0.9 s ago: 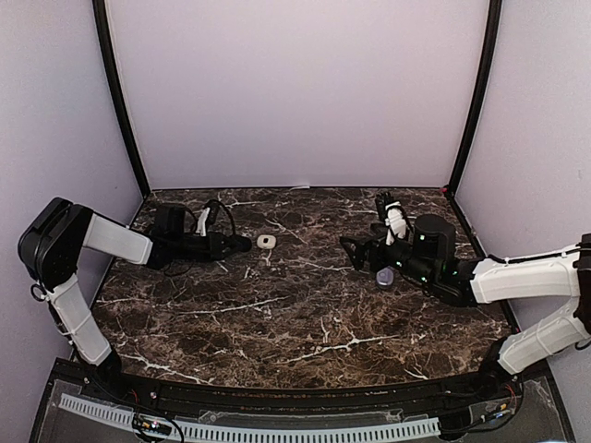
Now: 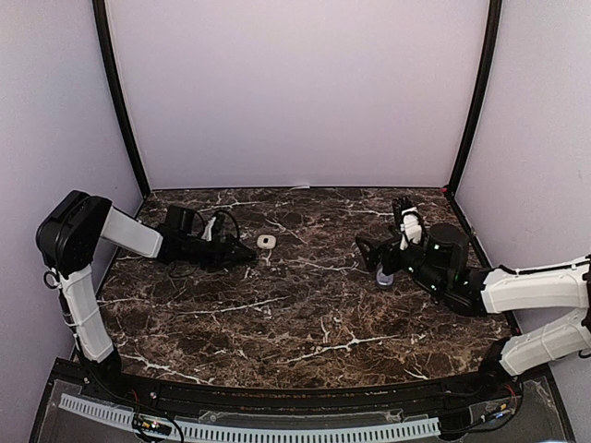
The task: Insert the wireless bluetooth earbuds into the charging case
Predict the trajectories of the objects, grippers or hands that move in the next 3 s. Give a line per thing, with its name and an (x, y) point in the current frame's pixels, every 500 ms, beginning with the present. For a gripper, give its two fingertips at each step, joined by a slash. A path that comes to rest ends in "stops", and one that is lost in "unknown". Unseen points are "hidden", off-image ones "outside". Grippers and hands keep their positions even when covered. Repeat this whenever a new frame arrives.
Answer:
robot's left gripper: (233, 263)/(248, 253) (178, 241)/(202, 235) (126, 242)/(159, 241) (123, 236)/(154, 234) (131, 234)/(161, 235) stops
robot's right gripper: (358, 238)/(390, 226) (415, 208)/(448, 209) (438, 239)/(468, 235) (440, 229)/(472, 228) stops

